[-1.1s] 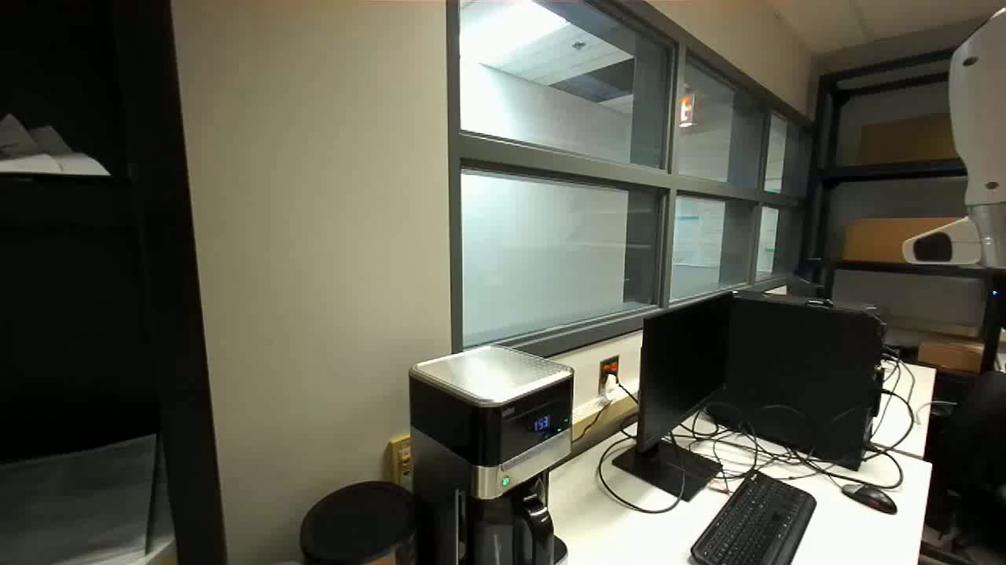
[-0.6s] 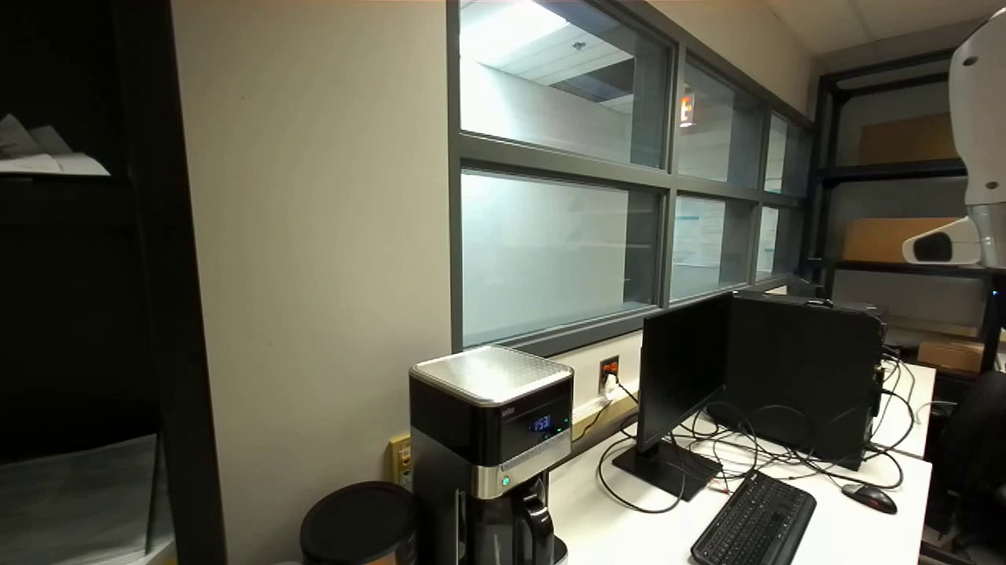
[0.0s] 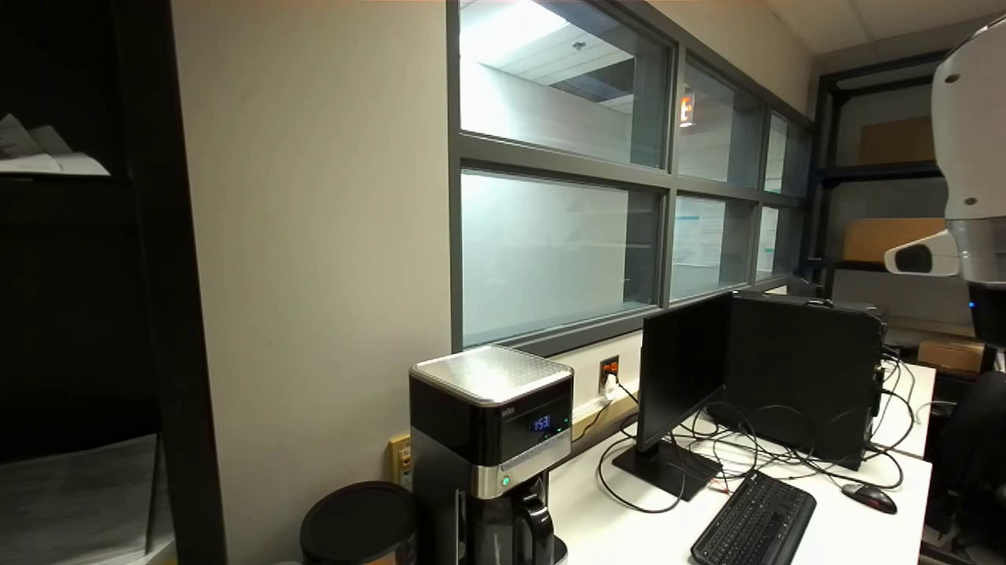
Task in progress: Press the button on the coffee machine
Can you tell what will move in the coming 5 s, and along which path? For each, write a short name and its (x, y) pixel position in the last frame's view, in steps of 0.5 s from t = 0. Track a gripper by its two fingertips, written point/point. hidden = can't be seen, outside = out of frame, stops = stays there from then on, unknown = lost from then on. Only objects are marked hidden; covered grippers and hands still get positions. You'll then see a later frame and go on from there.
gripper: outside (924, 449)/(957, 514) (825, 440)/(856, 506) (752, 459)/(769, 496) (691, 470)/(692, 470) (629, 460)/(629, 461) (592, 482)/(593, 483) (559, 487)/(559, 488) (526, 497)/(526, 498) (513, 494)/(513, 495) (512, 486)/(513, 487)

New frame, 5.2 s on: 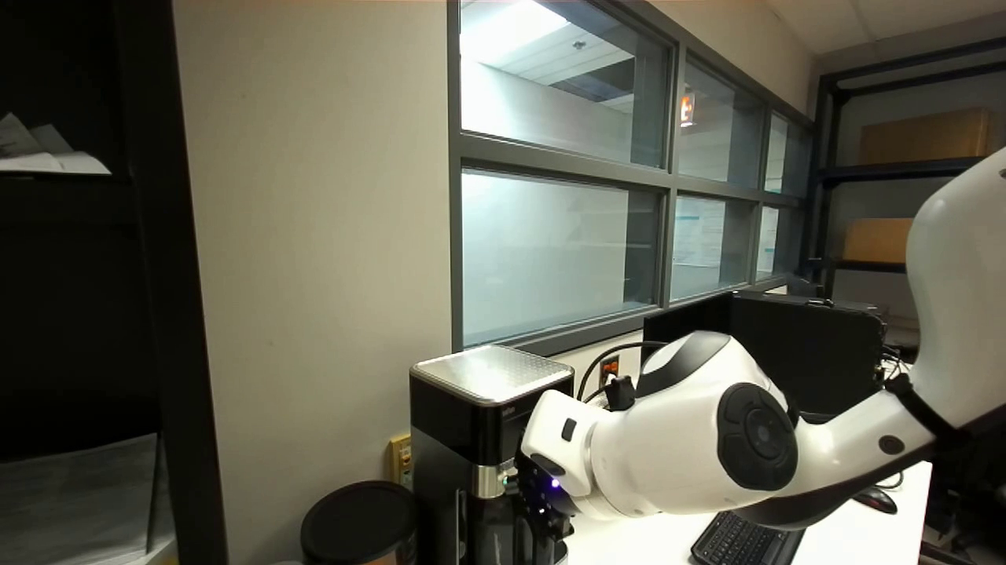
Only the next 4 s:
gripper: (510, 488)/(510, 489) (504, 492)/(504, 493) (501, 492)/(501, 493) (501, 491)/(501, 492) (501, 490)/(501, 491) (501, 482)/(501, 483) (502, 475)/(502, 476) (524, 495)/(524, 495) (548, 522)/(548, 523)

